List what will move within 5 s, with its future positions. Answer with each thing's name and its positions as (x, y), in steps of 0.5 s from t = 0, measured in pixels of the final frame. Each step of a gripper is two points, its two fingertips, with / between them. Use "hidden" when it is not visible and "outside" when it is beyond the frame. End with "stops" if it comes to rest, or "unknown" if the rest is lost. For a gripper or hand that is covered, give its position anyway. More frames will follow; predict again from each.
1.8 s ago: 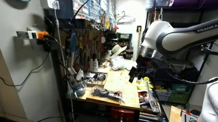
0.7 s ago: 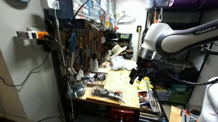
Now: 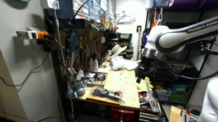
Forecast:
gripper: (142, 79)/(138, 83) (149, 80)/(150, 83) (152, 82)/(154, 86) (151, 82)/(153, 86) (152, 85)/(154, 90) (153, 91)/(157, 96) (153, 92)/(157, 97) (149, 92)/(152, 97) (144, 95)/(146, 100) (141, 98)/(144, 103) (141, 98)/(144, 103)

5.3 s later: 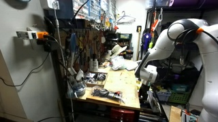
orange-handled screwdriver: hidden hidden hidden hidden hidden (139, 100) (141, 101) (145, 100) (148, 99) (150, 98) (154, 99)
gripper: (139, 98)/(143, 103) (136, 97)/(139, 102) (136, 99)/(138, 104) (136, 101)/(137, 103) (137, 101)/(137, 103) (141, 101)/(142, 103) (147, 99)/(148, 101) (152, 97)/(153, 99) (155, 96)/(157, 98) (159, 94)/(161, 96) (163, 94)/(166, 95)

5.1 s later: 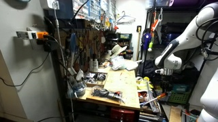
orange-handled screwdriver: (154, 99) (157, 98) (156, 93) (144, 85) (132, 83) (123, 84) (118, 87) (116, 88) (114, 88) (113, 88) (112, 88)
gripper: (164, 94)/(167, 95) (166, 93)/(169, 94) (166, 90)/(170, 90) (154, 84)/(157, 85) (141, 82)/(143, 83) (133, 86)/(134, 87) (129, 88)/(129, 90) (127, 90)/(127, 91) (124, 90)/(124, 91) (122, 90)/(122, 91) (121, 87)/(121, 90)

